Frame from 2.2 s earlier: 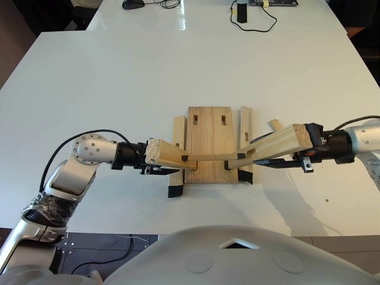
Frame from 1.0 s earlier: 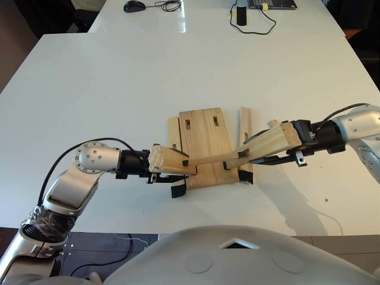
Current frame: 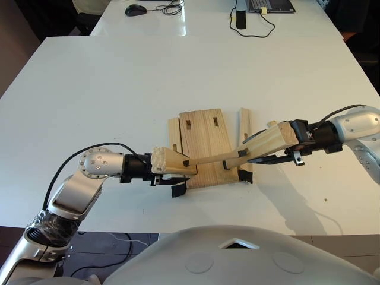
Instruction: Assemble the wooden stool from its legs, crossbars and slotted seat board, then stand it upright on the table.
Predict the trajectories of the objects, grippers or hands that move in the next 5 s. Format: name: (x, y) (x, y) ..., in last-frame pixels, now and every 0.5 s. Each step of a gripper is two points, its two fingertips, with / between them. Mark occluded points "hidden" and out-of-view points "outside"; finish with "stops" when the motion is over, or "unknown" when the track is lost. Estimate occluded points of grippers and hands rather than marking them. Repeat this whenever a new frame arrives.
slotted wooden seat board: (208, 148) (208, 148) (207, 148) (206, 148) (205, 148) (204, 148) (204, 148) (204, 148) (201, 148) (197, 150) (197, 150)
wooden stool leg: (173, 163) (174, 162) (174, 163) (173, 164) (172, 164) (172, 164) (173, 161) (174, 160) (168, 159) (161, 161) (165, 162)
wooden stool leg: (263, 145) (263, 146) (262, 144) (261, 143) (260, 144) (260, 145) (259, 143) (257, 140) (253, 137) (248, 138) (248, 137)
short wooden crossbar: (216, 159) (216, 158) (215, 158) (215, 158) (214, 158) (213, 159) (214, 156) (214, 154) (208, 152) (202, 153) (205, 154)
wooden stool leg: (176, 157) (176, 157) (175, 157) (174, 157) (173, 158) (173, 159) (173, 159) (173, 159) (170, 159) (166, 161) (166, 161)
left gripper: (189, 157)/(191, 178) (190, 157)/(192, 178) (190, 157)/(192, 178) (190, 158)/(192, 178) (190, 158)/(193, 178) (190, 159)/(193, 178) (190, 157)/(194, 176) (190, 156)/(195, 175) (185, 156)/(189, 176) (179, 157)/(183, 178) (182, 158)/(184, 181)
right gripper: (242, 142)/(247, 161) (243, 143)/(247, 161) (242, 142)/(247, 160) (241, 141)/(246, 159) (240, 142)/(245, 160) (239, 143)/(244, 161) (238, 142)/(244, 160) (237, 139)/(243, 157) (233, 137)/(240, 154) (229, 138)/(236, 154) (229, 137)/(236, 154)

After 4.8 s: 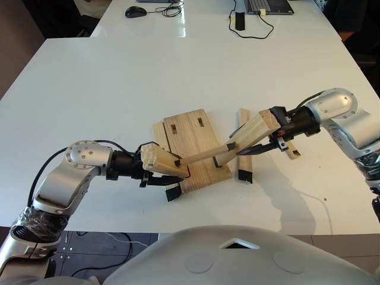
slotted wooden seat board: (197, 150) (197, 150) (196, 150) (194, 149) (194, 148) (194, 148) (193, 148) (190, 147) stops
wooden stool leg: (164, 163) (165, 160) (164, 169) (160, 168) (159, 167) (158, 168) (156, 168) (152, 167) (151, 166) stops
wooden stool leg: (248, 137) (249, 137) (247, 137) (244, 137) (243, 137) (243, 137) (241, 138) (238, 139) stops
short wooden crossbar: (205, 155) (205, 153) (204, 158) (201, 157) (201, 157) (200, 157) (198, 157) (193, 156) stops
wooden stool leg: (166, 161) (166, 161) (165, 161) (164, 162) (163, 162) (162, 162) (162, 163) (159, 163) stops
left gripper: (182, 159)/(184, 179) (182, 158)/(185, 182) (181, 161)/(185, 188) (167, 159)/(169, 191) (167, 110)/(171, 137) (212, 106)/(205, 142) (226, 131)/(215, 166) (224, 131)/(214, 166) (222, 123)/(214, 159) (218, 117)/(212, 152) (216, 114)/(213, 146)
right gripper: (229, 137)/(236, 154) (230, 137)/(236, 154) (228, 137)/(234, 154) (226, 137)/(232, 154) (225, 137)/(231, 154) (224, 137)/(230, 154) (222, 138)/(228, 155) (219, 139)/(225, 156) stops

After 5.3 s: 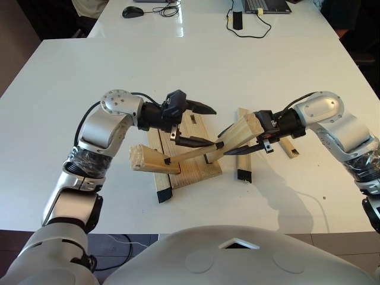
slotted wooden seat board: (189, 146) (188, 144) (188, 142) (190, 142) (192, 142) (192, 141) (191, 139) (191, 138) (195, 135) stops
wooden stool leg: (154, 162) (151, 160) (149, 160) (153, 157) (160, 153) (163, 146) (163, 142) (161, 144) (166, 142) stops
wooden stool leg: (236, 137) (235, 135) (235, 134) (238, 134) (237, 132) (237, 126) (235, 121) (234, 122) (242, 122) stops
short wooden crossbar: (194, 153) (193, 151) (191, 150) (194, 149) (198, 147) (200, 142) (199, 137) (197, 138) (204, 137) stops
left gripper: (217, 113)/(215, 144) (193, 75)/(200, 102) (145, 80)/(156, 106) (141, 136)/(134, 166) (177, 138)/(176, 171) (183, 134)/(186, 165) (179, 138)/(185, 167) (177, 142)/(184, 170) (183, 142)/(189, 170) (185, 137)/(190, 164) (185, 136)/(189, 162)
right gripper: (217, 137)/(223, 154) (217, 134)/(223, 152) (216, 133)/(221, 151) (220, 133)/(225, 150) (220, 132)/(226, 149) (221, 126)/(227, 142) (219, 122)/(225, 138) (218, 123)/(223, 139) (222, 136)/(227, 152) (255, 126)/(251, 143) (293, 56)/(277, 70)

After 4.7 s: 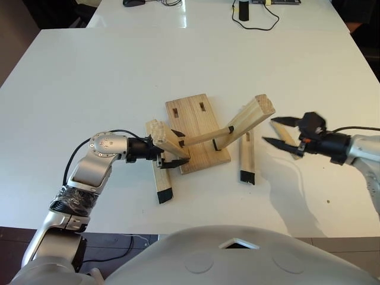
slotted wooden seat board: (198, 133) (198, 133) (198, 133) (197, 133) (198, 132) (198, 132) (198, 132) (198, 132) (200, 135) (204, 142) (211, 137)
wooden stool leg: (169, 141) (169, 141) (169, 141) (167, 141) (168, 141) (168, 141) (169, 141) (169, 141) (177, 146) (201, 162) (226, 151)
wooden stool leg: (245, 122) (245, 122) (245, 122) (243, 123) (244, 121) (244, 121) (244, 121) (244, 121) (249, 121) (263, 122) (271, 108)
short wooden crossbar: (207, 137) (207, 137) (207, 137) (204, 136) (206, 135) (206, 135) (206, 135) (206, 135) (212, 138) (229, 144) (244, 131)
wooden stool leg: (247, 145) (247, 145) (247, 145) (247, 145) (247, 145) (247, 145) (247, 145) (247, 145) (250, 145) (258, 144) (273, 145)
short wooden crossbar: (288, 140) (288, 140) (288, 140) (288, 140) (288, 140) (288, 140) (288, 140) (288, 140) (288, 140) (290, 140) (297, 141)
left gripper: (185, 135)/(189, 161) (184, 137)/(189, 162) (185, 135)/(189, 160) (185, 136)/(189, 160) (187, 135)/(191, 161) (187, 136)/(191, 161) (187, 136)/(191, 161) (181, 136)/(185, 162) (177, 135)/(179, 163) (196, 135)/(193, 163) (202, 122)/(201, 151)
right gripper: (271, 119)/(262, 137) (308, 13)/(287, 25) outside (232, 31)/(215, 40) outside (232, 19)/(215, 32) (239, 20)/(222, 31) (243, 52)/(229, 62) (241, 110)/(234, 121) (239, 127)/(231, 137) (252, 138)/(245, 150)

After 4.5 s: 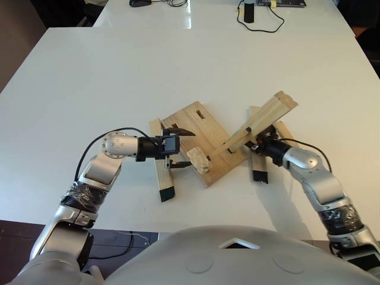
slotted wooden seat board: (204, 142) (211, 137) (218, 132) (221, 129) (220, 129) (222, 134) (226, 146) stops
wooden stool leg: (201, 162) (226, 151) (251, 139) (261, 135) (268, 124) (276, 102) (265, 84) (263, 84) (262, 84) stops
wooden stool leg: (263, 122) (271, 108) (280, 94) (282, 88) (268, 80) (237, 71) (204, 80) (203, 80) stops
short wooden crossbar: (229, 144) (244, 131) (260, 117) (266, 111) (262, 104) (251, 93) (233, 91) (232, 90) stops
wooden stool leg: (258, 144) (273, 145) (288, 146) stops
short wooden crossbar: (290, 140) (297, 141) (304, 142) (306, 141) (305, 141) (306, 141) (306, 141) (306, 141) stops
left gripper: (196, 135)/(193, 163) (202, 122)/(201, 151) (208, 110)/(210, 138) (209, 77)/(216, 104) (207, 84)/(212, 109) (203, 105)/(206, 130) (216, 135)/(218, 162) (204, 100)/(212, 129) (197, 79)/(208, 109) outside outside
right gripper: (239, 127)/(231, 137) (252, 138)/(245, 150) (264, 148)/(259, 162) (249, 163)/(245, 178) (241, 157)/(236, 169) (251, 138)/(243, 148) (260, 122)/(252, 132) (240, 132)/(234, 143) (227, 136)/(221, 149) (222, 134)/(216, 147) (218, 132)/(213, 145)

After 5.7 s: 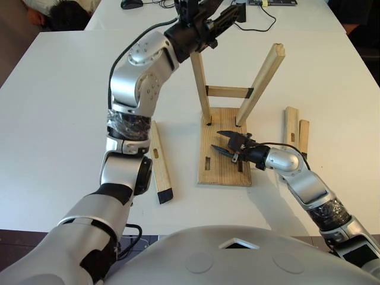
wooden stool leg: (159, 160) (159, 160) (159, 160) (159, 160) (159, 160) (159, 160) (159, 160) (159, 160) (159, 160) (160, 146) (157, 145)
short wooden crossbar: (303, 141) (303, 141) (304, 141) (305, 141) (307, 142) (307, 142) (305, 141) (310, 135) (311, 135) (303, 131) (333, 108)
left gripper: (229, 0)/(243, 5) outside outside (234, 0)/(248, 7) outside (132, 69)/(149, 72) (153, 110)/(167, 118) (159, 141)/(167, 154) (166, 138)/(173, 153) (168, 124)/(173, 139) (147, 55)/(160, 70)
right gripper: (217, 132)/(211, 145) (217, 132)/(211, 145) (217, 133)/(211, 146) (218, 135)/(212, 148) (235, 128)/(227, 140) (296, 107)/(281, 117) (318, 153)/(303, 156) (324, 147)/(308, 148) (325, 137)/(310, 140) (313, 140)/(299, 142) (340, 122)/(328, 122)

